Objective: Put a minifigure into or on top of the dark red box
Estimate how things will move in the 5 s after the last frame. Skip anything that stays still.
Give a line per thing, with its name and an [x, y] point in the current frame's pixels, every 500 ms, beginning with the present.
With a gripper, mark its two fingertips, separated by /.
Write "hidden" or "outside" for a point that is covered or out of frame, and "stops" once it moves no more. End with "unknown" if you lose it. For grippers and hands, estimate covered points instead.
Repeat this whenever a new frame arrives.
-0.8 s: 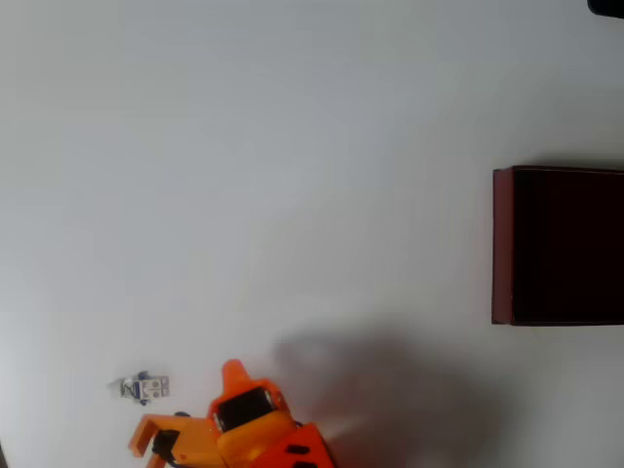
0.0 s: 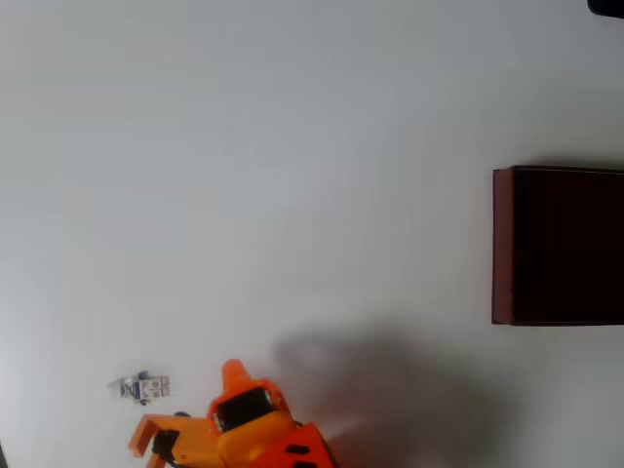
gripper: [238, 368]/[238, 368] [238, 368]/[238, 368] [240, 365]/[237, 357] [169, 384]/[167, 361] [171, 415]/[172, 375] [161, 419]/[163, 373] [160, 410]/[164, 365] [150, 417]/[153, 373] [148, 414]/[151, 373] [149, 413]/[150, 383] [148, 413]/[149, 397]

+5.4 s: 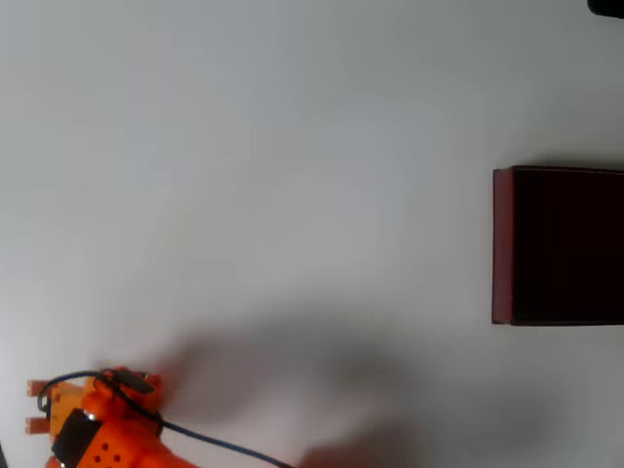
white minifigure: hidden hidden [247, 316] [353, 267] hidden hidden [568, 211] stops
gripper: [151, 411]/[152, 400] [151, 405]/[152, 394] [256, 320]/[260, 309] [483, 236]/[491, 226] [583, 240]/[593, 232] [565, 239]/[601, 205] [355, 264]/[369, 229] [212, 298]/[212, 298] [222, 349]/[222, 349] [219, 374]/[219, 374] [218, 375]/[218, 375]

